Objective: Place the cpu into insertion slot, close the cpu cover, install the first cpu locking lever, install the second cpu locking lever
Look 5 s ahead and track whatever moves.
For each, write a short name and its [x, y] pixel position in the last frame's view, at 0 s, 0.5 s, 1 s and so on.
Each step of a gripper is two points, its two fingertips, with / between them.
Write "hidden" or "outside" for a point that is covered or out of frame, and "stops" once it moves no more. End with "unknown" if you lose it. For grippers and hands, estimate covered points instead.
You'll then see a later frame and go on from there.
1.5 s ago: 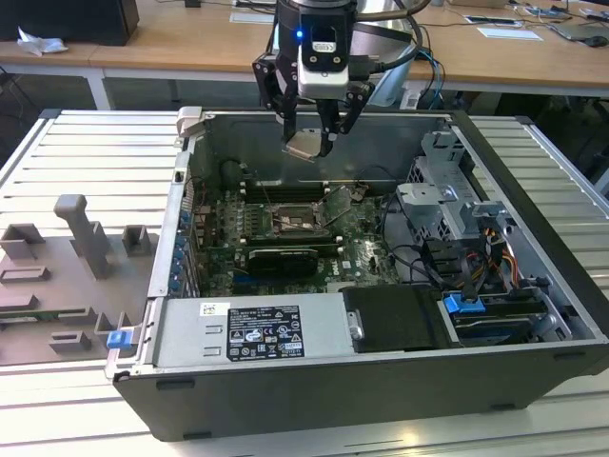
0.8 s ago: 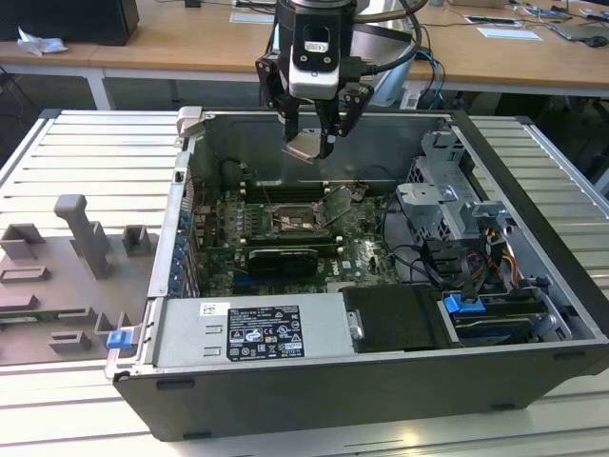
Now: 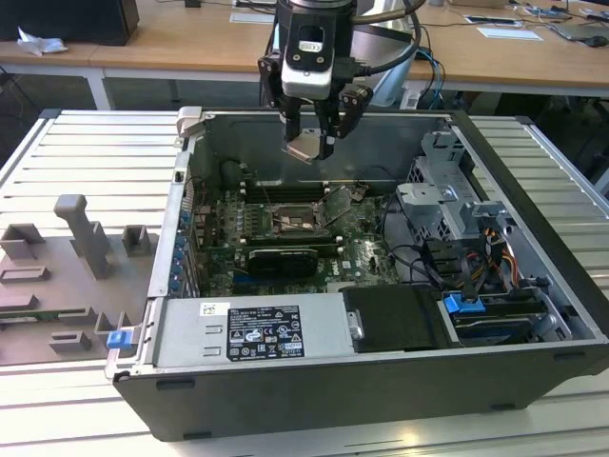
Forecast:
gripper: [323, 161]/[295, 147] [323, 161]/[296, 147] [322, 163]/[297, 147] [322, 164]/[298, 147] [322, 165]/[299, 148] [321, 166]/[301, 148] [320, 167]/[302, 148] [319, 168]/[304, 149] stops

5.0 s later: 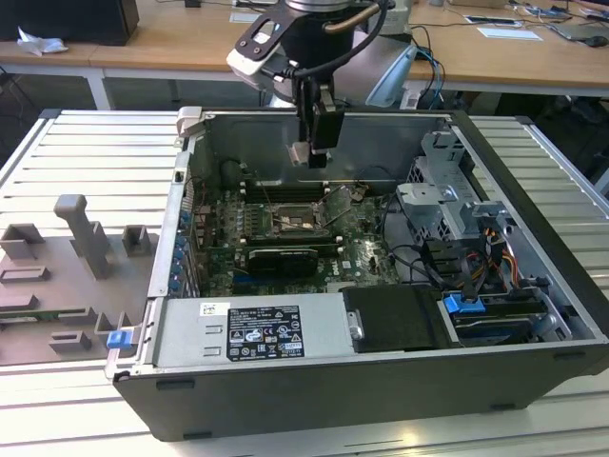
square silver CPU: [309, 152] [309, 155] [308, 159] [306, 165] [306, 168] [306, 172] [305, 175] [304, 177] [304, 179] stops
gripper: [316, 171]/[308, 150] [315, 175]/[307, 154] [313, 179]/[308, 157] [313, 183]/[307, 162] [312, 188]/[307, 167] [312, 191]/[306, 169] [312, 193]/[306, 171] [311, 194]/[306, 173] [311, 196]/[306, 175] [311, 199]/[306, 178] [310, 201]/[305, 180]

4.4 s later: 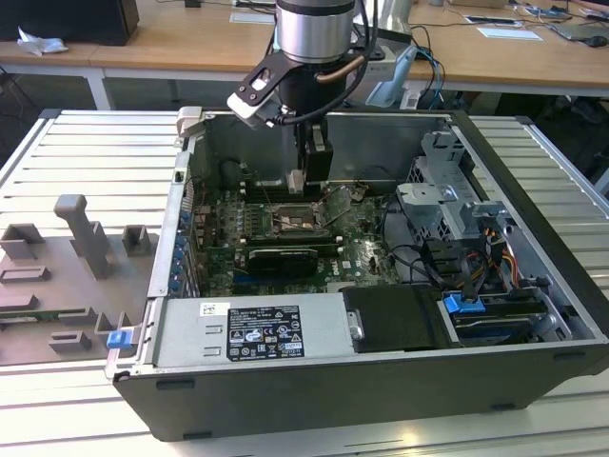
square silver CPU: [304, 181] [304, 184] [303, 186] [303, 189] [302, 190] [302, 192] [302, 194] [301, 197] [300, 200] [299, 202] [298, 204]
gripper: [311, 198]/[306, 177] [310, 201]/[305, 180] [309, 204]/[304, 183] [308, 206]/[304, 185] [308, 208]/[304, 186] [308, 210]/[303, 189] [307, 212]/[303, 191] [306, 217]/[302, 196] [305, 216]/[301, 196] [304, 219]/[300, 198] [302, 221]/[298, 201]

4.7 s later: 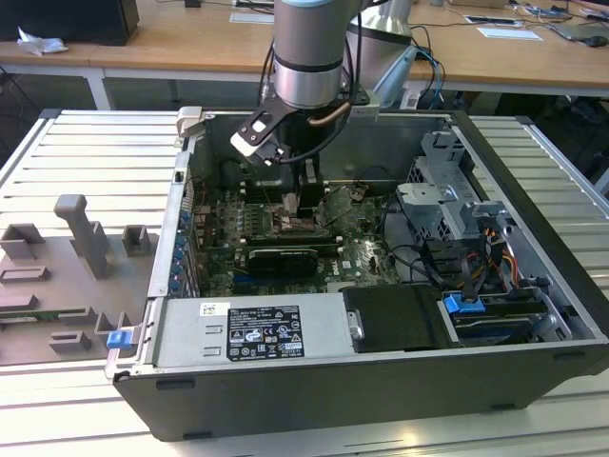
square silver CPU: [299, 203] [298, 205] [297, 208] [296, 211] [295, 213] stops
gripper: [304, 220]/[300, 199] [300, 221]/[297, 201] [299, 222]/[296, 203] [298, 225]/[296, 206] [297, 230]/[296, 210] stops

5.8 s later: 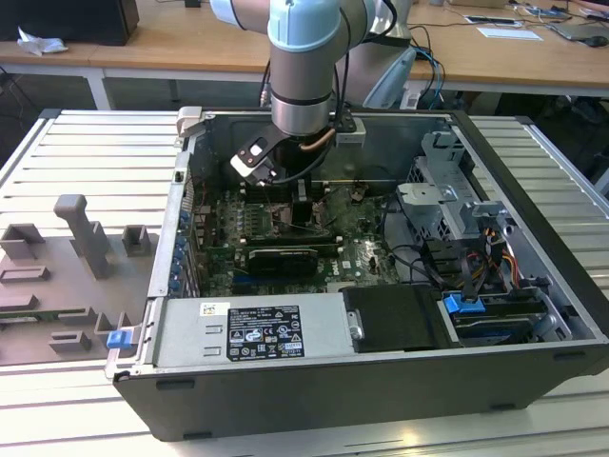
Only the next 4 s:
gripper: [298, 232]/[296, 212] [298, 232]/[296, 212] [298, 232]/[296, 213] [299, 233]/[296, 213] [299, 233]/[295, 211] [299, 230]/[296, 208] [299, 225]/[296, 210] [298, 217]/[297, 215] [298, 215]/[298, 215]

